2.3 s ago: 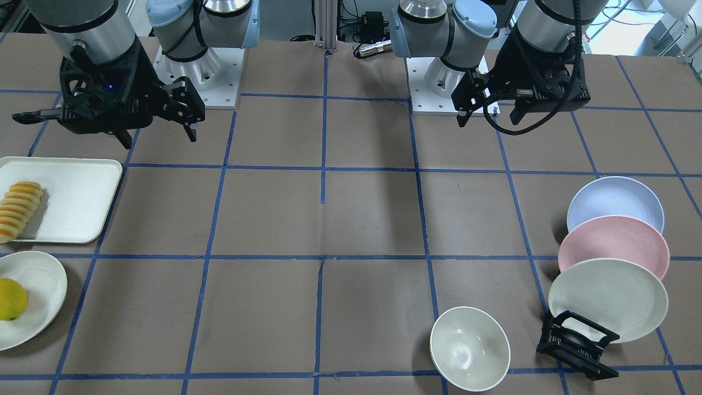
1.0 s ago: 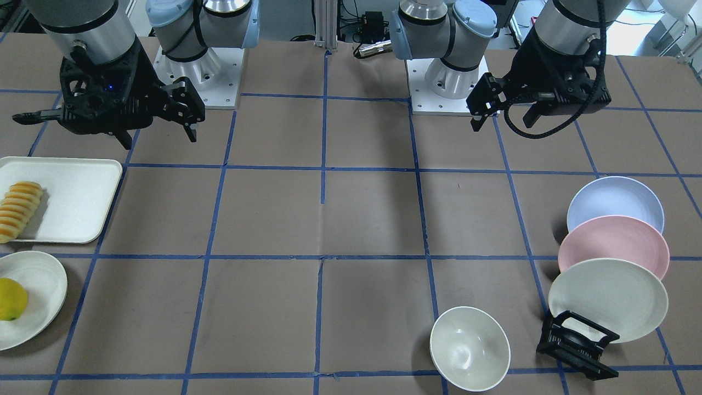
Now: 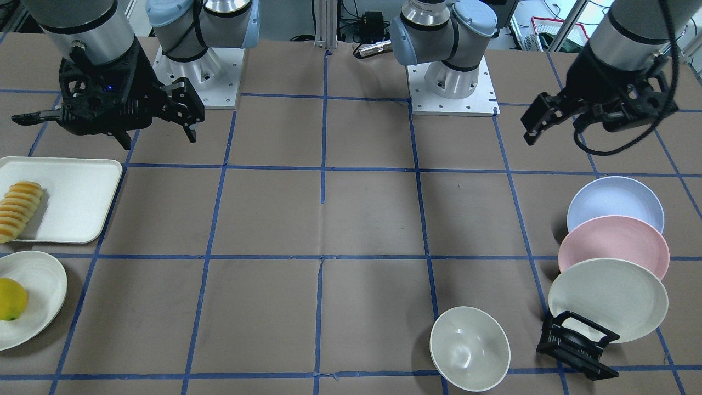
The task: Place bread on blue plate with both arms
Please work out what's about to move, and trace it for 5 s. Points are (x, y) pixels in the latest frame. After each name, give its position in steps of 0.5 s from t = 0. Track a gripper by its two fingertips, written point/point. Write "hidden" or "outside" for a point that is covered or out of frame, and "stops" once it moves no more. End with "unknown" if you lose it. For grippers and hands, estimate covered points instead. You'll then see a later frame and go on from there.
striped bread loaf: (16, 211) (16, 211) (16, 211) (16, 211) (16, 211) (16, 211) (16, 211) (16, 212) (16, 209) (17, 199) (17, 188)
blue plate: (615, 210) (615, 210) (615, 210) (615, 210) (615, 210) (615, 209) (615, 209) (615, 209) (617, 206) (627, 198) (638, 190)
robot's left gripper: (584, 131)/(540, 143) (659, 139)/(620, 153) (700, 139)/(665, 151) outside/(680, 164) (692, 185)/(665, 189) (674, 202)/(652, 207) (655, 205)/(636, 212) (649, 208)/(635, 213) (645, 210)/(645, 210) (661, 201)/(661, 201) (676, 182)/(675, 182)
robot's right gripper: (191, 138)/(132, 145) (188, 138)/(129, 145) (180, 140)/(120, 147) (108, 150)/(51, 157) (50, 169)/(2, 172) (33, 191)/outside (31, 202)/outside (32, 205)/outside (11, 208)/(1, 209) outside (22, 179)/(17, 180)

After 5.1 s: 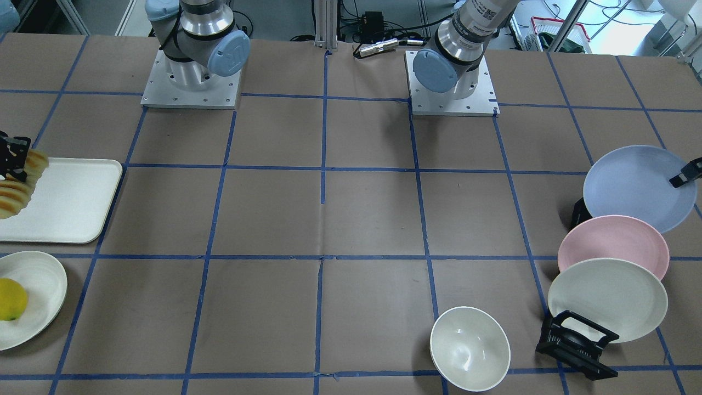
striped bread loaf: (18, 187) (40, 187) (63, 187) (85, 190) (106, 194) (127, 198) (143, 199) (154, 199) (184, 209) (230, 226) (274, 244)
blue plate: (639, 189) (614, 184) (589, 180) (537, 191) (462, 215) (386, 240) (337, 257) (316, 266) (307, 270) stops
robot's left gripper: (679, 178)/(679, 178) (689, 139)/(689, 139) (661, 139)/(660, 139) (577, 189)/(577, 189) (476, 235)/(476, 235) (402, 244)/(402, 244) (365, 250)/(364, 250) (349, 257)/(348, 257) (366, 255)/(346, 262) (436, 253)/(402, 267) (518, 213)/(476, 228)
robot's right gripper: (24, 179)/(18, 179) (24, 173)/(18, 174) (49, 171)/(43, 171) (104, 189)/(98, 190) (117, 194)/(111, 195) (139, 192)/(134, 193) (160, 191)/(155, 191) (164, 191)/(159, 191) (175, 190)/(169, 190) (227, 204)/(222, 204) (281, 230)/(277, 230)

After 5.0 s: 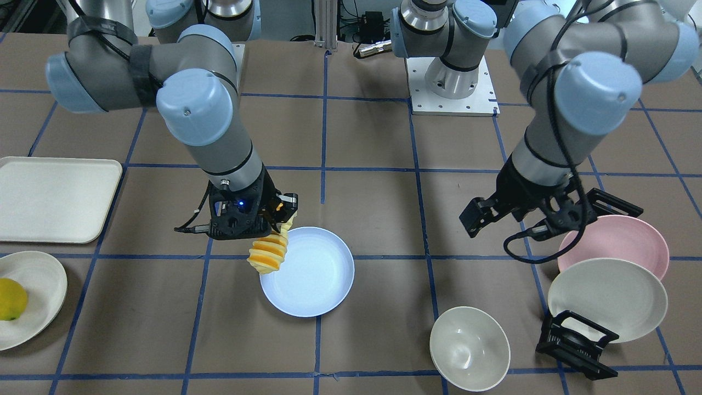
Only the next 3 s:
striped bread loaf: (272, 242) (293, 262) stops
robot's left gripper: (512, 218)/(471, 233) (538, 162)/(491, 175) (518, 143)/(469, 146) (509, 130)/(460, 132) (522, 133)/(473, 137) stops
robot's right gripper: (278, 228)/(273, 228) (300, 252)/(296, 252) (306, 251)/(292, 252) (302, 250)/(260, 251) (252, 192)/(201, 189) (214, 141)/(159, 138) (210, 159)/(151, 161)

